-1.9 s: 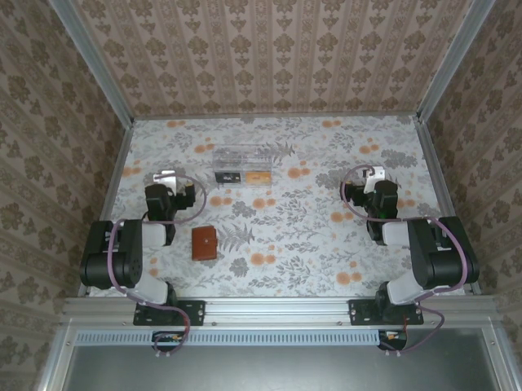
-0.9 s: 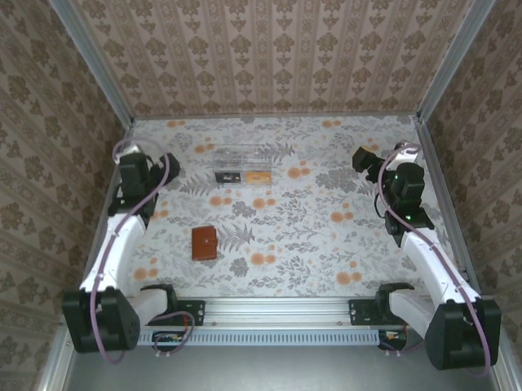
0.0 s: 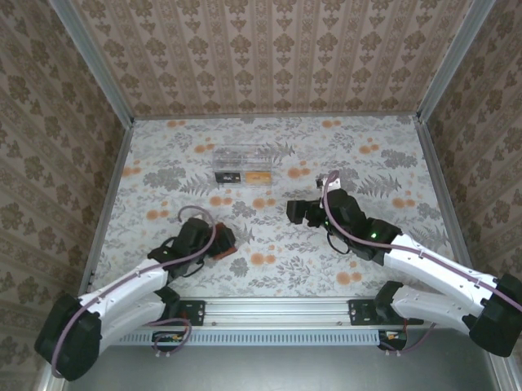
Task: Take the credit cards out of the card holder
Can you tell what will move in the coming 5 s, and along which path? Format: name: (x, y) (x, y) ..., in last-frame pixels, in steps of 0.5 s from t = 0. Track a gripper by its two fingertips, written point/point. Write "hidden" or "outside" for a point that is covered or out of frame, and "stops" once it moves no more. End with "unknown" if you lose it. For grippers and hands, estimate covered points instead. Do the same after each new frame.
brown leather card holder: (220, 241) (233, 238) (246, 234) (254, 232) hidden (253, 232) (253, 231) (252, 230) (254, 229) stops
robot's left gripper: (206, 246)/(229, 237) (226, 237)/(251, 229) (240, 233)/(265, 225) (195, 232)/(218, 217) (184, 246)/(205, 230) (187, 248)/(209, 233) (187, 248)/(209, 233) (192, 247)/(214, 234) stops
robot's right gripper: (291, 203)/(319, 201) (292, 212)/(321, 209) (293, 219)/(323, 214) (261, 227)/(280, 219) (248, 237)/(257, 231) (251, 236)/(261, 229) (253, 233)/(259, 229) (254, 229)/(255, 229) (249, 227)/(261, 219) (251, 227)/(264, 220) (256, 226)/(259, 224)

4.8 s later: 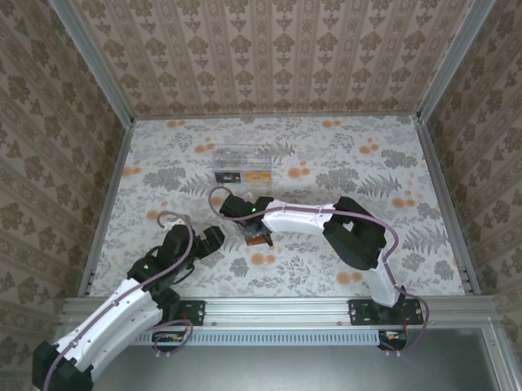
brown leather card holder: (256, 228) (258, 230) (262, 233) (265, 233) (267, 232) (270, 232) (269, 231) (268, 231) (269, 231) (279, 231) (276, 231)
robot's left gripper: (195, 246)/(218, 234) (197, 247)/(219, 234) (223, 238)/(230, 233) (239, 232)/(239, 232) (251, 228)/(252, 227) (257, 228)/(257, 228) (258, 227)/(258, 227) (236, 224)/(255, 213) (207, 224)/(229, 211) (220, 231)/(243, 223) (243, 223)/(259, 221)
robot's right gripper: (253, 227)/(262, 222) (258, 225)/(259, 225) (259, 226)/(260, 226) (262, 230)/(262, 230) (263, 228)/(264, 228) (271, 226)/(271, 226) (282, 223)/(283, 223) (276, 220)/(277, 220) (267, 215)/(268, 215) (303, 224)/(304, 224) (302, 221)/(307, 221)

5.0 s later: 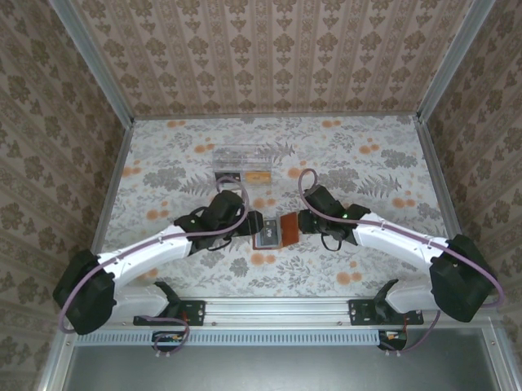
robot's left gripper: (244, 223)/(259, 221) (270, 228)/(273, 228) (282, 232)/(282, 232) (276, 231)/(277, 231) (257, 233)/(258, 233) stops
robot's right gripper: (302, 221)/(308, 221) (292, 217)/(301, 217) (288, 219)/(293, 219) (287, 227)/(289, 228) (282, 231)/(287, 231) (274, 230)/(279, 231) (276, 231)/(281, 232) (279, 231)/(283, 232) (278, 230)/(281, 231) (278, 231)/(282, 232) (282, 231)/(283, 231)

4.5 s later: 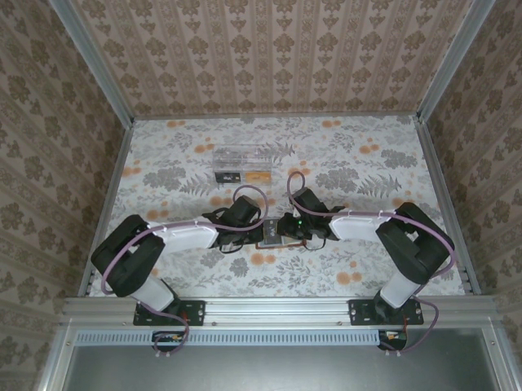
black credit card: (273, 232) (276, 231) (278, 231) (280, 230) (283, 230) (287, 230) (290, 221) (293, 207) (258, 193) (228, 167) hidden
robot's left gripper: (259, 236)/(260, 236) (259, 236)/(259, 235) (257, 236)/(258, 236) (265, 227)/(267, 227) (268, 231)/(268, 231) (268, 231)/(268, 231) (268, 231)/(268, 231) (243, 212)/(271, 210) (186, 215)/(214, 210) (163, 228)/(192, 222) (154, 231)/(184, 224)
robot's right gripper: (278, 231)/(282, 233) (282, 231)/(283, 231) (289, 230)/(289, 230) (288, 230)/(289, 230) (285, 230)/(290, 231) (288, 229)/(288, 230) (301, 225)/(301, 225) (303, 209)/(303, 209) (263, 190)/(263, 190) (235, 170)/(235, 169) (229, 182)/(229, 181)

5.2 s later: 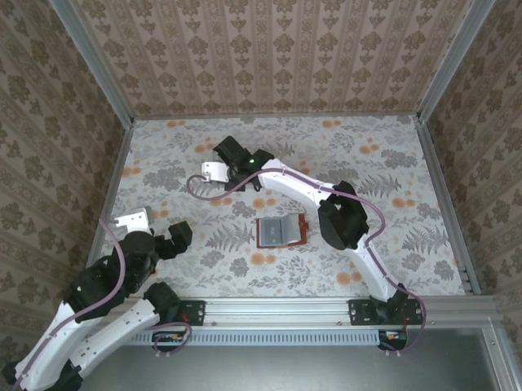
robot's left gripper: (153, 231)/(183, 224) (153, 230)/(183, 224) (152, 231)/(183, 224) (152, 231)/(183, 224) (152, 231)/(183, 224) (157, 231)/(187, 225) (205, 233)/(232, 229) (243, 235)/(261, 231) (262, 233)/(275, 231) stops
robot's right gripper: (227, 178)/(227, 177) (225, 177)/(225, 176) (228, 177)/(228, 177) (227, 178)/(227, 173) (226, 177)/(227, 169) (232, 166)/(235, 159) (272, 199)/(277, 196) (295, 231)/(296, 231) (295, 234)/(295, 234) stops

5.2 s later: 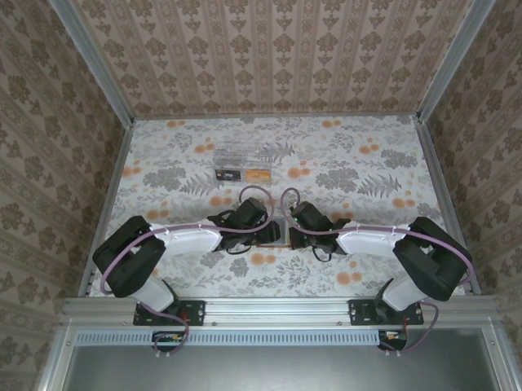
brown leather card holder: (281, 231) (281, 231) (281, 231) (281, 231) (281, 230) (288, 229) stops
robot's left gripper: (262, 236)/(276, 234) (263, 236)/(280, 234) (263, 233)/(280, 232) (266, 235)/(282, 234) (263, 233)/(287, 230) (270, 233)/(293, 231) (272, 233)/(294, 231) (274, 232)/(296, 229) (270, 233)/(293, 230) (266, 227)/(268, 227) (266, 234)/(266, 234)
robot's right gripper: (293, 235)/(294, 235) (293, 235)/(294, 235) (293, 235)/(294, 235) (292, 235)/(293, 235) (293, 234)/(294, 234) (302, 226)/(305, 226) (311, 234)/(314, 234) (307, 227)/(309, 227) (316, 226)/(321, 227) (299, 220)/(303, 220) (290, 226)/(293, 226)

